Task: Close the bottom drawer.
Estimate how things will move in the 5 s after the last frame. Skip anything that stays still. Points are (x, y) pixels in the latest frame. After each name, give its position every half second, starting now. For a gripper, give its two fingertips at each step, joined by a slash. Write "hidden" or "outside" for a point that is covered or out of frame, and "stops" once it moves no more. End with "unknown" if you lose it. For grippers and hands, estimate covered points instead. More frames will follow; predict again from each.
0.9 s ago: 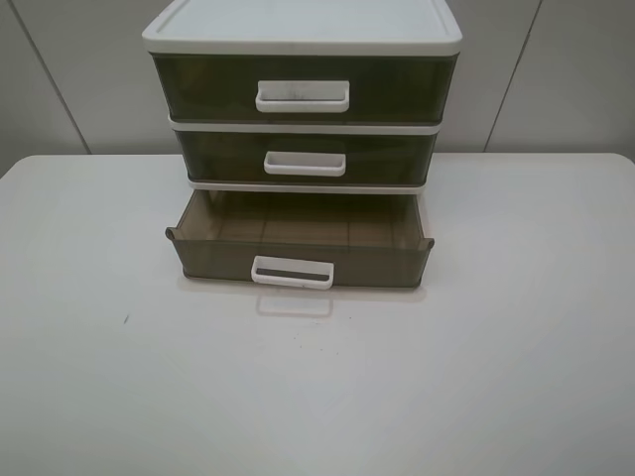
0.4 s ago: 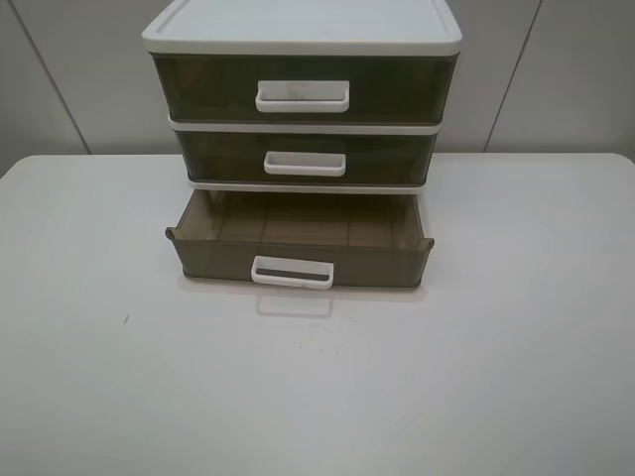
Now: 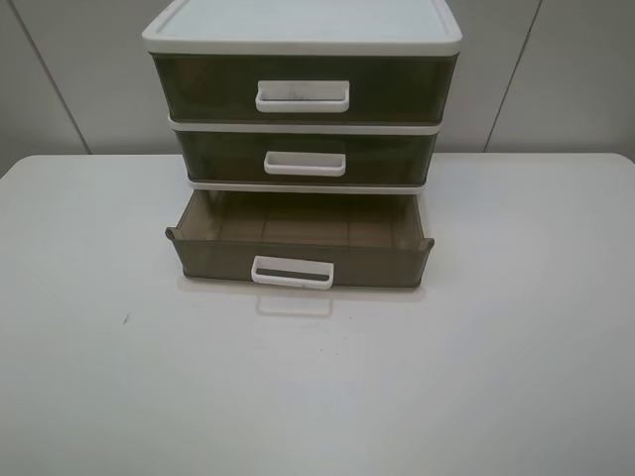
translucent dark drawer with white handle: (302, 233) (302, 233) (302, 233) (302, 233) (302, 233) (302, 232) (302, 230) (303, 229) (303, 227) (304, 225) (304, 220)
black robot gripper: outside outside outside (386, 216)/(388, 198) (310, 247)/(313, 232) (283, 258)/(287, 246) (288, 257)/(293, 247) (293, 255)/(298, 248) (297, 253)/(303, 248) (300, 253)/(307, 248) (300, 244)/(307, 240)

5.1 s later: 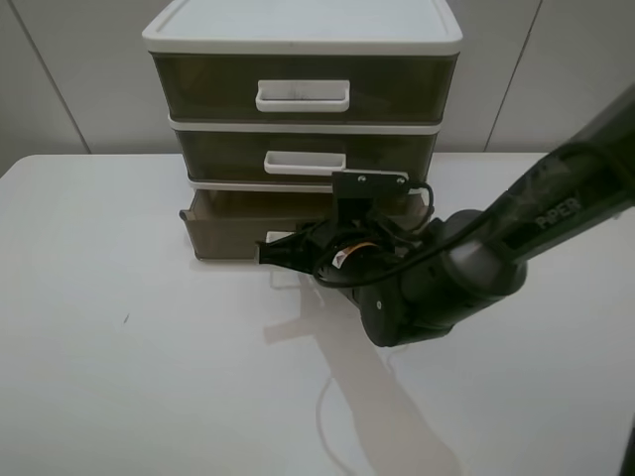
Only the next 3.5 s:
translucent dark drawer with white handle: (305, 219) (306, 211) (307, 205) stops
black robot gripper: (300, 243)/(307, 239) (298, 232)/(305, 228) (292, 225)/(299, 220) (306, 223)/(312, 214) (416, 205)/(419, 190) (548, 196)/(552, 175) outside outside

